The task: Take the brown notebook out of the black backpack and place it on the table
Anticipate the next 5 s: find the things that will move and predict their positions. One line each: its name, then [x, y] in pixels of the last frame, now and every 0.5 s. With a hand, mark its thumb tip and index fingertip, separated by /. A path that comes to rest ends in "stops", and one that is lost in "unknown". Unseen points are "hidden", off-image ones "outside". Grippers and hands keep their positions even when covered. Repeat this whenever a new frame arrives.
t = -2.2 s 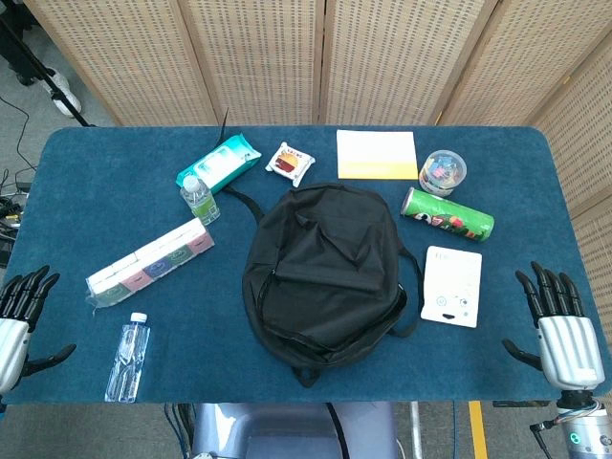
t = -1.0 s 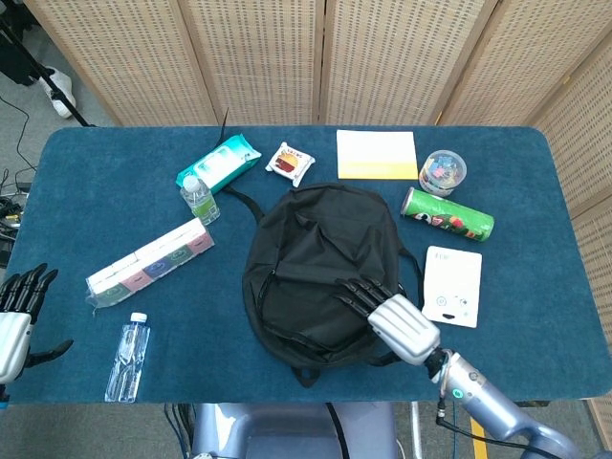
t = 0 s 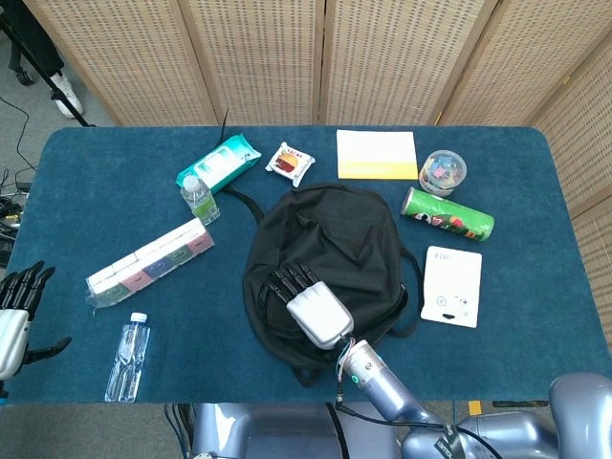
brown spiral notebook: hidden hidden [334, 285] [334, 285] [334, 285] [334, 285] [334, 285] [334, 285] [334, 285] [334, 280] [334, 271]
left hand: [71, 338]/[55, 268] [76, 340]/[61, 270] [122, 339]/[125, 270] [188, 346]/[208, 284] [240, 348]/[273, 292] [279, 341]/[317, 295] [304, 337]/[335, 295] [310, 333]/[338, 291] [320, 331]/[340, 289] [329, 323]/[343, 282] [332, 312]/[344, 275]
right hand: [284, 327]/[269, 284] [314, 313]/[306, 287] [329, 274]/[317, 246] [324, 261]/[311, 230] [319, 259]/[306, 227] [321, 256]/[308, 224] [324, 253]/[311, 223] [322, 256]/[309, 227] [324, 257]/[311, 228] [329, 256]/[317, 228] [331, 256]/[318, 227]

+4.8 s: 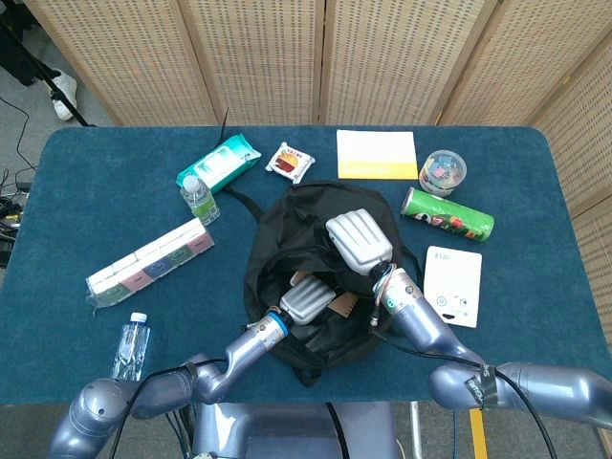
brown spiral notebook: [334, 273] [334, 267] [335, 260] [332, 258] [328, 266] [326, 276] [310, 292] [280, 299] [213, 277] [154, 295] [168, 259]
left hand: [332, 317]/[344, 278] [332, 304]/[344, 270] [331, 294]/[343, 263] [325, 290]/[339, 270] [319, 297]/[335, 284] [308, 305]/[328, 292] [295, 299]/[308, 290] [262, 287]/[268, 270] [193, 262]/[202, 248] [145, 267]/[153, 253] [144, 255]/[142, 180]
right hand: [331, 256]/[318, 228] [331, 255]/[318, 227] [333, 253]/[320, 225] [339, 243]/[327, 215] [346, 235]/[333, 206] [356, 229]/[342, 198] [361, 225]/[351, 193] [372, 224]/[362, 194] [371, 237]/[361, 207] [365, 246]/[356, 219] [361, 252]/[351, 227]

